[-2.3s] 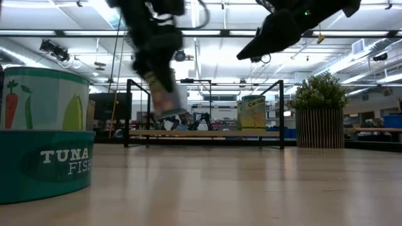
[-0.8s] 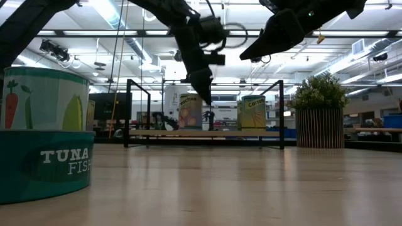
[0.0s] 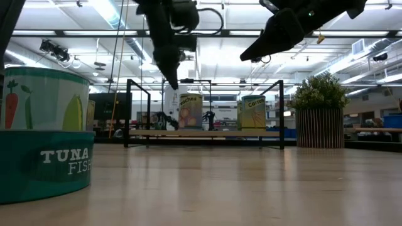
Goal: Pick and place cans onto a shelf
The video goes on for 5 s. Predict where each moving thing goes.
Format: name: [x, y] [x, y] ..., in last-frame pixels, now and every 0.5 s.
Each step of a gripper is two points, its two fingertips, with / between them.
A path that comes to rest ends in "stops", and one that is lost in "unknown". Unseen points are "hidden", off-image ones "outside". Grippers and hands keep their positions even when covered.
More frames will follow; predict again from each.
peaches can: [190, 112] [195, 112] [202, 113] [209, 113] [217, 113] [223, 113] [223, 113] [225, 114] stops
robot's left gripper: [176, 89]/[176, 90] [181, 97]/[184, 107] [194, 92]/[200, 102] [185, 98]/[190, 108] [196, 108]/[204, 117] [199, 108]/[207, 117] [210, 93]/[217, 107] [213, 93]/[220, 109] [216, 90]/[224, 104] [215, 78]/[222, 91] [179, 63]/[183, 70]
robot's right gripper: [241, 58]/[241, 59] [240, 56]/[240, 57] [239, 53]/[239, 55] [236, 49]/[238, 49] [236, 49]/[238, 49] [236, 49]/[238, 49] [237, 51]/[239, 50] [237, 51]/[240, 50] [236, 49]/[239, 48] [234, 45]/[238, 42] [231, 58]/[236, 55]

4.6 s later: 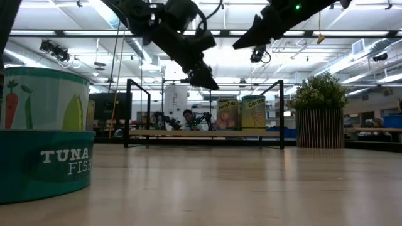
robot's left gripper: [211, 75]/[217, 87] [175, 55]/[179, 59] [153, 43]/[156, 44] [131, 46]/[133, 44] [116, 37]/[118, 26] [114, 49]/[117, 36] [113, 52]/[116, 39] [113, 52]/[116, 39] [112, 54]/[115, 41] [110, 57]/[108, 42] [81, 86]/[72, 69]
robot's right gripper: [233, 47]/[238, 44] [228, 61]/[233, 58] [212, 82]/[216, 74] [219, 102]/[220, 88] [222, 109]/[222, 94] [225, 110]/[224, 95] [225, 111]/[224, 96] [224, 110]/[223, 95] [218, 107]/[217, 92] [214, 97]/[212, 79] [237, 112]/[233, 94]

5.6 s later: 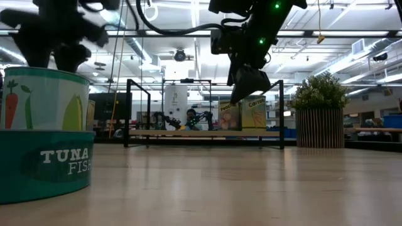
peas can: [79, 124] [80, 124] [84, 124] [87, 125] [88, 125] [105, 112] [157, 94] [173, 102] [174, 107] [174, 109] [178, 112]
robot's left gripper: [65, 88]/[41, 84] [69, 104]/[45, 105] [83, 109]/[63, 109] [83, 117]/[68, 118] [80, 127]/[71, 128] [99, 117]/[95, 116] [154, 96]/[155, 93] [173, 105]/[168, 104] [167, 114]/[161, 115] [173, 114]/[166, 116] [177, 112]/[171, 117]
robot's right gripper: [232, 103]/[230, 86] [236, 103]/[232, 85] [236, 102]/[231, 84] [235, 102]/[231, 84] [238, 102]/[232, 83] [256, 96]/[249, 80] [266, 86]/[264, 75] [266, 87]/[264, 77] [263, 84]/[260, 74] [262, 83]/[259, 74] [260, 81]/[257, 72]

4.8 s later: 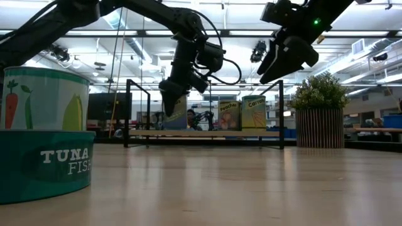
peas can: [175, 111] [179, 112] stops
robot's left gripper: [175, 112]/[168, 116] [180, 112]/[175, 117] [180, 111]/[174, 117] [180, 111]/[175, 117] [180, 110]/[177, 117] [180, 111]/[176, 117] [179, 115]/[174, 119] [180, 111]/[173, 116] [182, 96]/[178, 99] [182, 72]/[181, 72] [188, 53]/[188, 44]
robot's right gripper: [262, 83]/[258, 74] [258, 80]/[256, 71] [244, 66]/[247, 61] [233, 51]/[239, 50] [231, 47]/[237, 47] stops

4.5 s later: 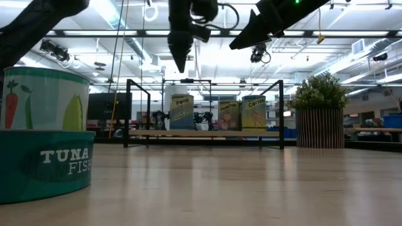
robot's left gripper: [182, 72]/[181, 72] [188, 53]/[188, 44] [183, 50]/[185, 38] [181, 36]/[182, 23] [177, 9]/outside [148, 32]/[146, 21] [131, 33]/[127, 22] [117, 33]/[112, 20] [112, 47]/[106, 36] [111, 54]/[107, 42] [111, 54]/[107, 42]
robot's right gripper: [231, 47]/[237, 47] [230, 46]/[237, 46] [229, 44]/[236, 45] [225, 37]/[231, 41] [223, 34]/[227, 41] [223, 36]/[226, 42] [202, 38]/[208, 44] [172, 60]/[178, 61] [157, 80]/[165, 80] [166, 95]/[174, 91] [174, 99]/[185, 95]

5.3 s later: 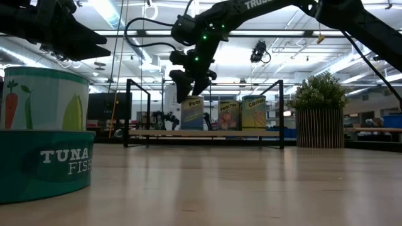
peas can: [192, 113] [196, 113] [198, 114] [206, 114] [211, 114] [214, 114] [219, 114] [225, 114] [230, 114] stops
robot's right gripper: [178, 101]/[192, 98] [183, 104]/[197, 100] [180, 100]/[192, 96] [187, 104]/[201, 101] [185, 101]/[199, 96] [194, 104]/[208, 99] [201, 106]/[214, 99] [206, 107]/[218, 98] [211, 108]/[221, 98] [206, 106]/[217, 97] [213, 97]/[215, 88]

